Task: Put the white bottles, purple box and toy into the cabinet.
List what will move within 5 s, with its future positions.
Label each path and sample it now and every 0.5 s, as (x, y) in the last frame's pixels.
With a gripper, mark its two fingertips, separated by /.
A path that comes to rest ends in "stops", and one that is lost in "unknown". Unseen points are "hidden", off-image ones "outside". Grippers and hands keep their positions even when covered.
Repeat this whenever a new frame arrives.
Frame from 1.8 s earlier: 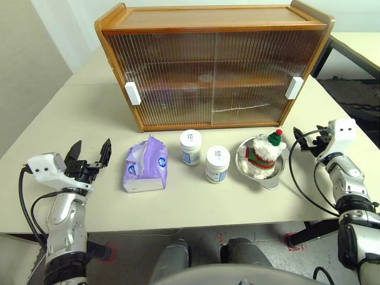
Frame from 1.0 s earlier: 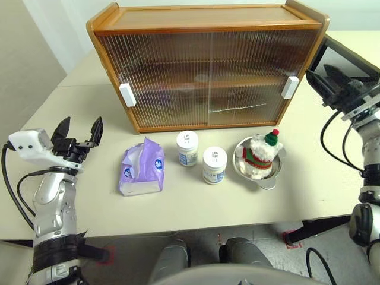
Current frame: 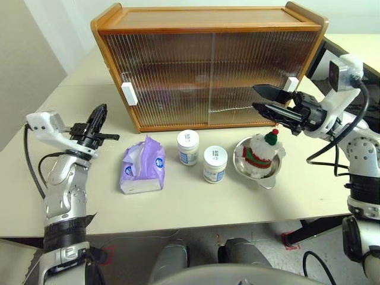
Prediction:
ribbed glass sliding door with white handle: (164, 80) (164, 80) (164, 80) (168, 80) (183, 79) (203, 78) (222, 77) (241, 76) (247, 75) (249, 75) (256, 75)
left gripper: (103, 105)/(106, 105) (124, 103)/(127, 104) (123, 100)/(126, 101) (124, 92)/(127, 93) (138, 87)/(141, 88) (157, 87)/(160, 88) (176, 87)/(178, 88) (192, 86)/(195, 88) (192, 84)/(195, 86) (165, 86)/(175, 90) (130, 106)/(152, 111)
right gripper: (252, 105)/(252, 87) (249, 109)/(249, 91) (249, 110)/(250, 91) (248, 110)/(250, 91) (248, 111)/(250, 93) (248, 111)/(251, 93) (249, 112)/(252, 93) (250, 112)/(253, 93) (251, 112)/(254, 93) (248, 112)/(249, 93) (244, 111)/(245, 93)

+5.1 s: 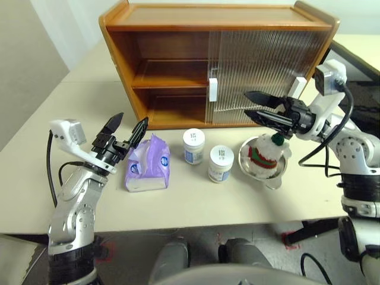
purple tissue pack: (147, 166) (147, 166) (147, 166) (150, 160) (154, 154) (154, 100) (154, 70) (159, 65) (163, 63) stops
left gripper: (123, 112)/(148, 117) (116, 150)/(142, 157) (123, 164)/(147, 170) (129, 160)/(145, 165) (135, 156)/(142, 160) (134, 106)/(138, 110) (133, 74)/(138, 76) (142, 66)/(147, 68) (142, 60)/(156, 59) (138, 54)/(163, 54) (154, 66)/(171, 69)

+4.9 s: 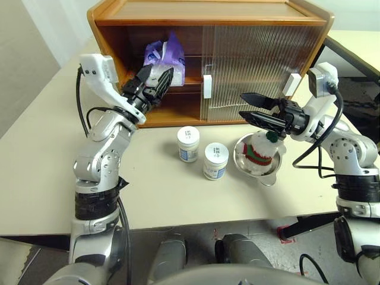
purple tissue pack: (164, 62) (163, 63) (165, 61) (166, 59) (166, 57) (168, 56) (168, 56) (169, 56) (168, 56) (166, 55) (164, 55)
left gripper: (152, 64)/(173, 68) (161, 73)/(164, 73) (162, 72)/(165, 72) (160, 71)/(163, 71) (158, 69)/(161, 69) (159, 71)/(163, 71) (161, 74)/(168, 76) (163, 78)/(173, 80) (161, 98)/(174, 108) (165, 116)/(178, 130) (168, 134)/(183, 152)

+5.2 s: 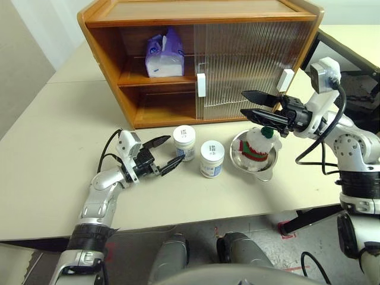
white bottle with blue label: (185, 143) (185, 143) (182, 143) (174, 121) (166, 107) (162, 103) (163, 102) (166, 102) (168, 101) (169, 100) (172, 100)
left gripper: (171, 136)/(185, 155) (176, 135)/(191, 153) (177, 137)/(190, 151) (169, 117)/(184, 127) (159, 105)/(176, 110) (154, 102)/(173, 105) (150, 100)/(174, 102) (145, 102)/(167, 106) (146, 102)/(162, 104) (151, 102)/(157, 103) (157, 102)/(160, 102)

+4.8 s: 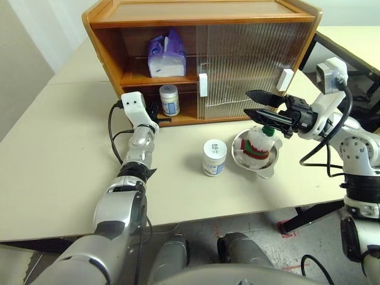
white bottle with blue label: (170, 100) (175, 99) (181, 99) (186, 98) (188, 97) (189, 97) (187, 97) stops
white bottle with blue label: (211, 158) (211, 158) (211, 158) (211, 158) (211, 158) (211, 158) (210, 157) (208, 157) (197, 145) (173, 120) (157, 107)
left gripper: (154, 102)/(157, 102) (162, 102)/(165, 103) (170, 101)/(173, 102) (167, 102)/(177, 105) (174, 124)/(188, 138) (191, 145)/(200, 167) (200, 148)/(208, 172) (204, 149)/(212, 170) (192, 141)/(202, 156) (167, 119)/(181, 128) (150, 107)/(166, 112)

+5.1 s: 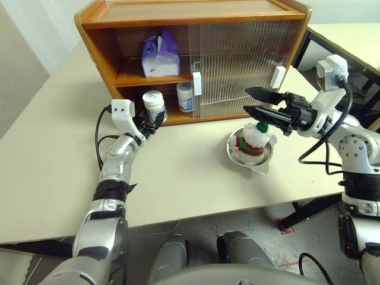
ribbed glass sliding door with white handle: (238, 68) (238, 68) (238, 68) (242, 69) (246, 69) (246, 69) (236, 70) (214, 72) (189, 74) (164, 77) (157, 77)
purple tissue pack: (160, 55) (160, 55) (160, 55) (164, 56) (168, 56) (168, 56) (160, 58) (157, 59) (158, 59) (160, 58) (164, 58)
white bottle with blue label: (155, 107) (153, 102) (153, 102) (157, 101) (161, 100) (163, 100) (156, 103) (154, 104) (155, 103) (157, 103) (160, 102)
left gripper: (147, 107)/(164, 111) (144, 102)/(163, 105) (142, 101)/(164, 103) (152, 106)/(174, 110) (161, 111)/(183, 116) (217, 102)/(222, 106) (210, 85)/(213, 85) (188, 79)/(191, 80) (161, 82)/(164, 82) (135, 85)/(138, 85) (128, 86)/(131, 85)

